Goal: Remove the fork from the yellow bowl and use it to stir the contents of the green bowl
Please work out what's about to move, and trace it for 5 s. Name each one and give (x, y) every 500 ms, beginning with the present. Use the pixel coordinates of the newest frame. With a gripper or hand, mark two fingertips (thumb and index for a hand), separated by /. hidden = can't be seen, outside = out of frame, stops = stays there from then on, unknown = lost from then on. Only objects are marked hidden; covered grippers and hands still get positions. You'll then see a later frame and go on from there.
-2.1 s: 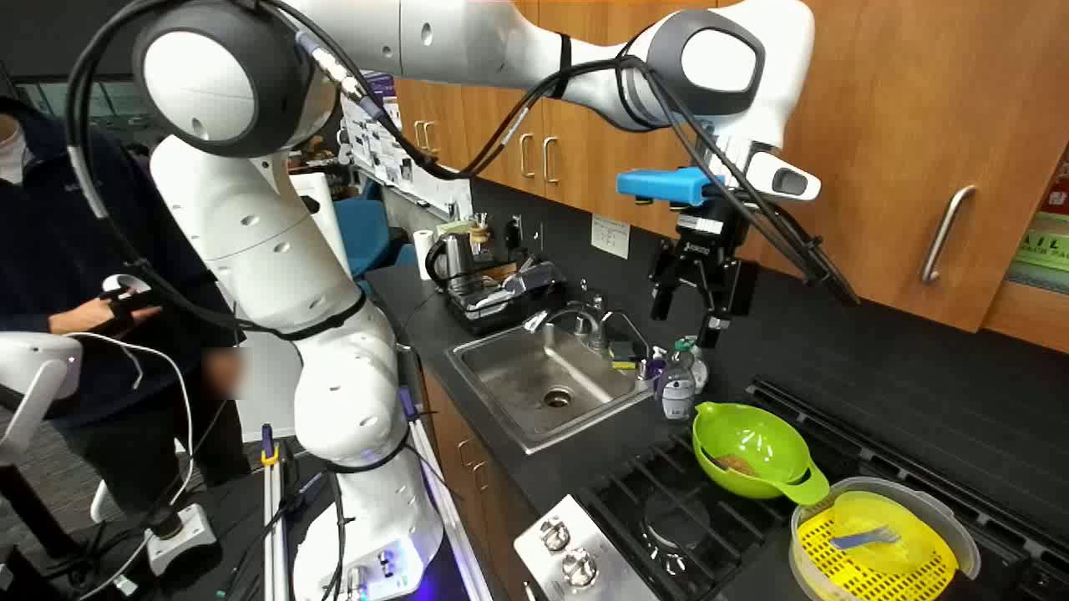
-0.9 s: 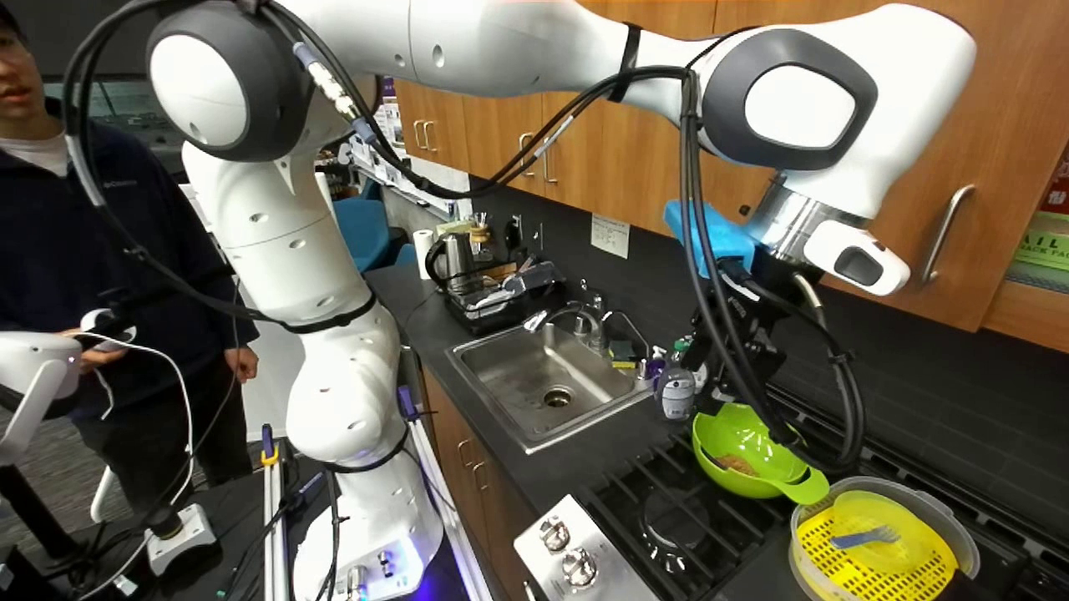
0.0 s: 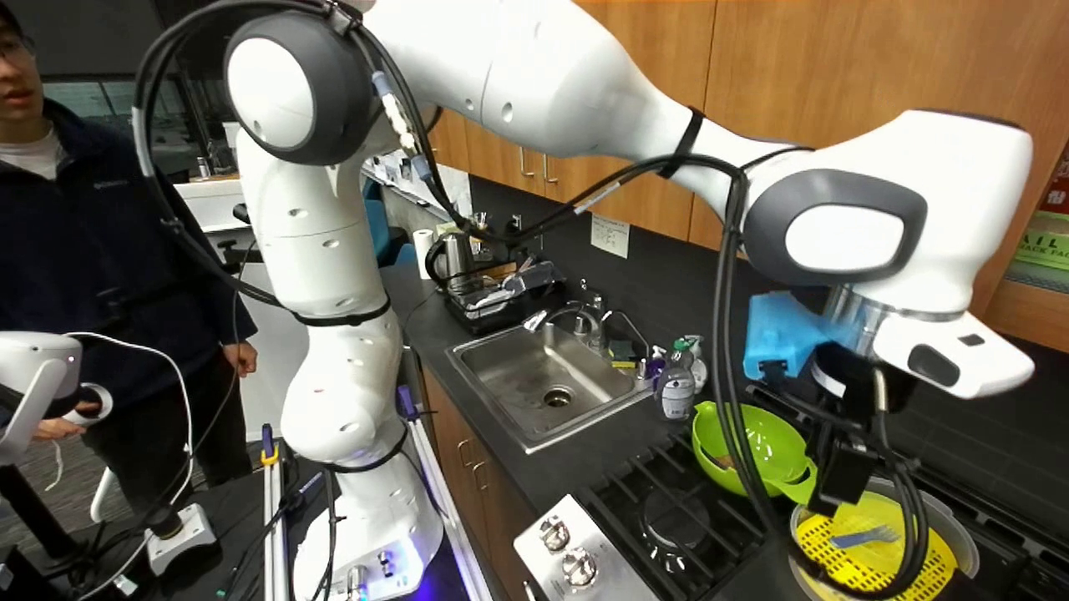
hand (holding controller) on the left: (80, 409)/(87, 431) (119, 371)/(143, 388) (110, 380)/(127, 395) (95, 383)/(107, 398) (86, 381)/(96, 398) (49, 268)/(71, 292) (103, 221)/(131, 238) (70, 247)/(99, 263) (29, 272)/(62, 286) (32, 280)/(66, 293) (41, 284)/(77, 298)
hand (empty) on the right: (230, 362)/(241, 376) (226, 365)/(236, 379) (223, 362)/(234, 375) (220, 362)/(232, 376) (216, 363)/(230, 378) (243, 371)/(254, 385) (286, 368)/(296, 380) (291, 367)/(301, 382) (282, 366)/(293, 379) (276, 366)/(287, 379) (272, 366)/(281, 380)
gripper: (821, 510)/(815, 460) (800, 546)/(799, 490) (817, 499)/(798, 455) (881, 526)/(866, 477) (817, 542)/(815, 487) (807, 554)/(806, 497) (787, 519)/(777, 469) (773, 490)/(742, 456) (808, 563)/(768, 519) outside/(836, 575) outside/(891, 591)

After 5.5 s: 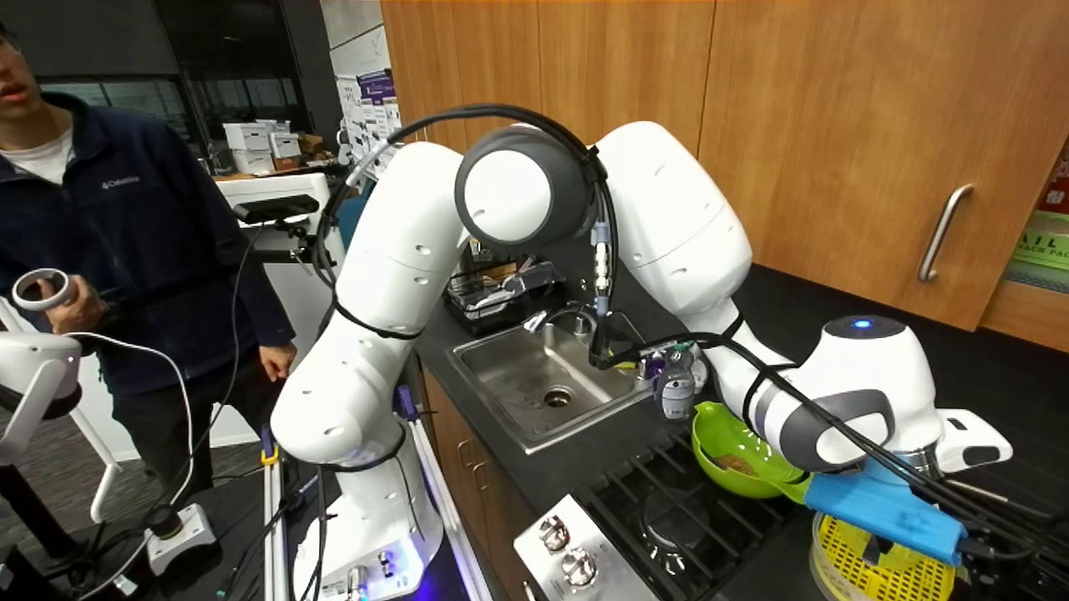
blue plastic fork: (874, 544) (875, 544) (875, 543) (875, 543) (875, 543) (875, 543) (872, 548) (870, 543) (872, 543) (897, 538) (932, 544)
small yellow bowl: (884, 531) (885, 531) (885, 531) (885, 531) (885, 531) (888, 530) (894, 526) (917, 538) (919, 539) (930, 552) (923, 556)
clear container with yellow strainer: (890, 544) (892, 544) (892, 544) (892, 544) (892, 544) (894, 544) (899, 544) (924, 553) (925, 554) (934, 564) (932, 568)
hand (holding controller) on the left: (50, 289)/(87, 302) (60, 290)/(94, 306) (77, 292)/(110, 312) (80, 296)/(112, 314) (80, 300)/(107, 319) (80, 300)/(109, 318) (77, 300)/(110, 317) (77, 300)/(110, 317) (74, 296)/(109, 316) (41, 254)/(75, 269) (33, 239)/(66, 254)
gripper: (982, 589)/(893, 551) (950, 573)/(866, 538) (939, 564)/(855, 531) (915, 553)/(835, 520) (894, 566)/(818, 530) (884, 570)/(813, 534) (869, 569)/(819, 543) (853, 562)/(836, 553) (853, 561)/(837, 553) (854, 562)/(838, 553) (873, 565)/(856, 554)

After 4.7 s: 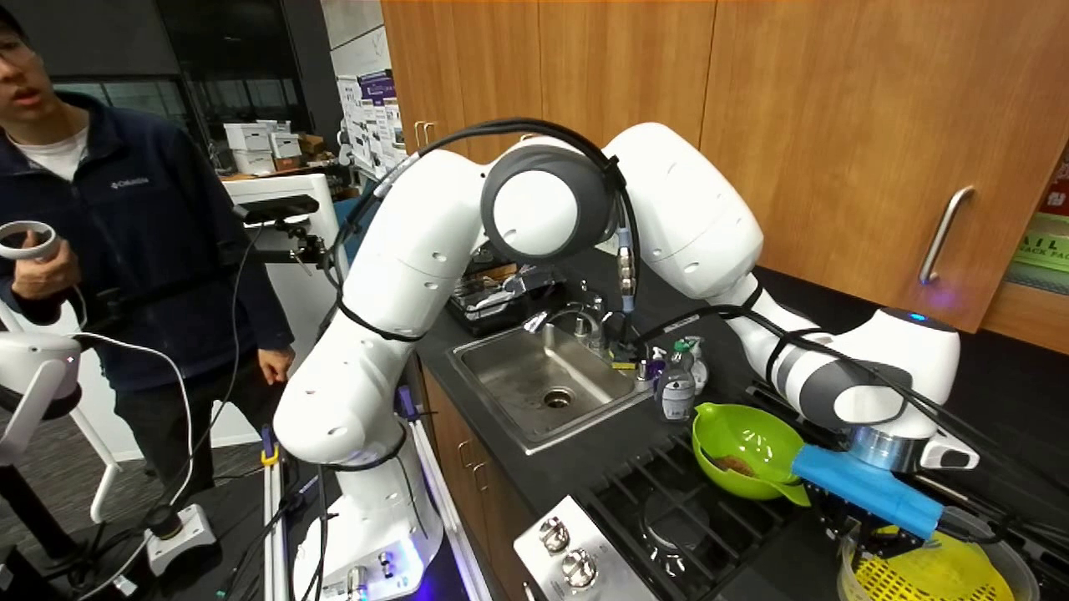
blue plastic fork: (905, 536) (944, 547) (944, 550) (879, 535) (802, 518) (775, 512) (744, 482) (713, 453) (712, 435) (739, 421) (754, 406)
small yellow bowl: (934, 556) (917, 554) (905, 552) stops
hand (holding controller) on the left: (30, 240)/(63, 254) (36, 241)/(70, 256) (32, 222)/(64, 238) (18, 201)/(49, 216) (7, 204)/(33, 217) (6, 241)/(23, 256) (17, 253)/(37, 274) (28, 265)/(52, 292) (51, 267)/(70, 298) (74, 254)/(81, 285) (74, 239)/(74, 268)
hand (empty) on the right: (264, 369)/(274, 382) (265, 368)/(275, 382) (263, 369)/(272, 385) (261, 371)/(270, 387) (252, 371)/(261, 386) (229, 370)/(239, 385) (239, 368)/(248, 383) (249, 366)/(258, 381) (260, 366)/(268, 381) (270, 366)/(278, 381) (274, 366)/(282, 381)
gripper: (855, 563)/(839, 553) (876, 566)/(859, 554) (869, 561)/(853, 550) (796, 543)/(784, 531) (721, 489)/(714, 477) (693, 498)/(687, 484) (665, 475)/(662, 461) (667, 449)/(664, 435) (682, 425)/(681, 412) (713, 394)/(715, 382) (733, 376)/(736, 365)

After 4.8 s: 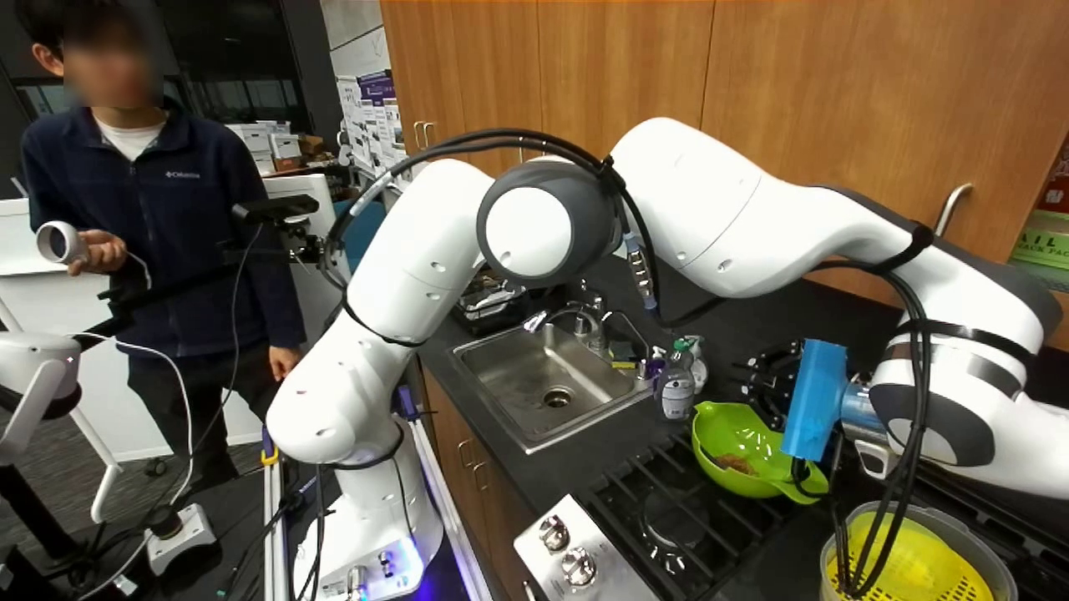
blue plastic fork: (755, 406) (750, 407) (728, 421) (722, 424) (715, 427) (709, 435) (707, 438) (709, 439) (713, 439) (719, 440) (725, 441)
hand (holding controller) on the left: (74, 240)/(75, 270) (73, 237)/(73, 266) (57, 239)/(57, 267) (53, 242)/(48, 270) (50, 245)/(40, 274) (38, 243)/(28, 271) (33, 242)/(23, 272) (38, 245)/(32, 275) (47, 250)/(47, 279) (61, 258)/(63, 287) (75, 265)/(80, 296)
gripper: (730, 379)/(733, 367) (724, 378)/(728, 368) (705, 386)/(710, 376) (697, 398)/(702, 388) (697, 401)/(702, 391) (678, 414)/(685, 406) (676, 424)/(682, 415) (679, 425)/(686, 417) (690, 421)/(696, 412) (694, 417)/(700, 408) (697, 411)/(702, 402)

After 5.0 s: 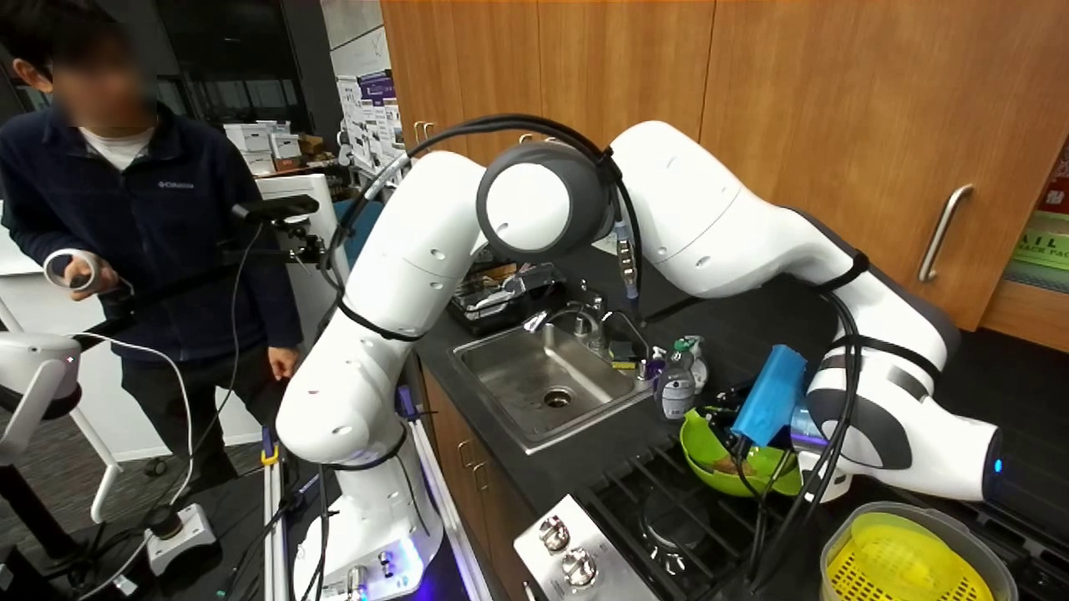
hand (holding controller) on the left: (75, 265)/(80, 296) (78, 269)/(83, 299) (77, 265)/(77, 296) (70, 262)/(67, 291) (63, 259)/(57, 287) (43, 250)/(34, 278) (37, 245)/(25, 273) (43, 246)/(32, 275) (54, 250)/(47, 280) (65, 255)/(62, 285) (67, 255)/(65, 285)
gripper: (697, 411)/(702, 402) (703, 409)/(707, 400) (703, 410)/(708, 401) (710, 416)/(716, 408) (704, 423)/(710, 416) (693, 432)/(699, 424) (690, 441)/(697, 434) (692, 441)/(699, 433) (696, 431)/(702, 423) (700, 426)/(704, 421) (704, 426)/(704, 426)

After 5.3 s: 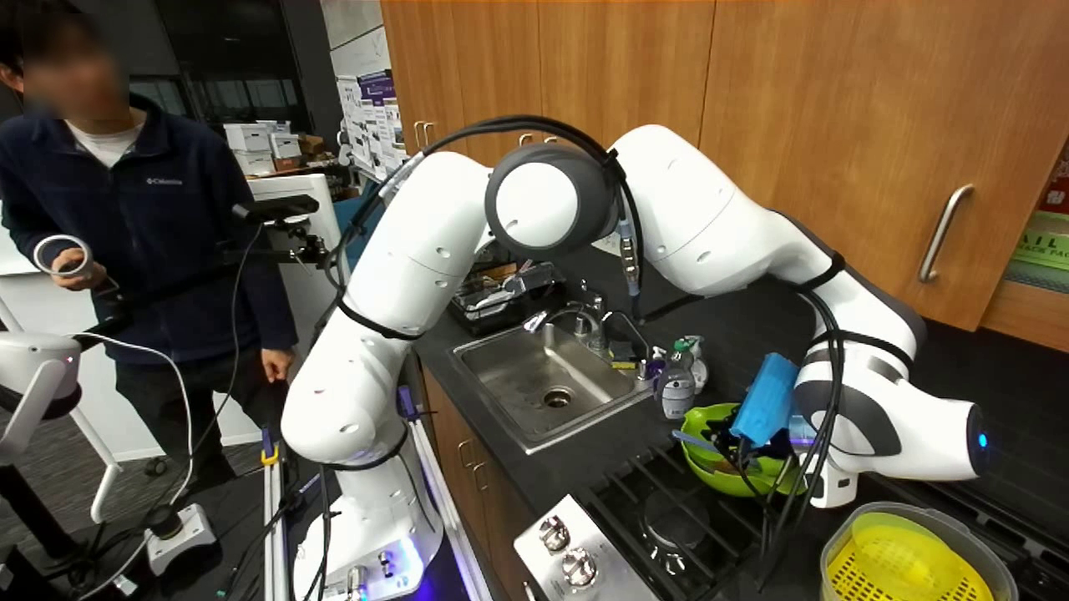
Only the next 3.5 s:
hand (holding controller) on the left: (67, 255)/(65, 285) (71, 255)/(70, 285) (33, 245)/(37, 275) (12, 227)/(19, 256) (14, 206)/(23, 235) (18, 192)/(27, 220) (18, 192)/(24, 218) (2, 172)/(7, 197)
gripper: (703, 434)/(707, 426) (703, 444)/(713, 423) (703, 453)/(718, 422) (710, 506)/(741, 469) (723, 528)/(766, 496) (735, 524)/(786, 499) (728, 542)/(792, 535) (705, 544)/(770, 541)

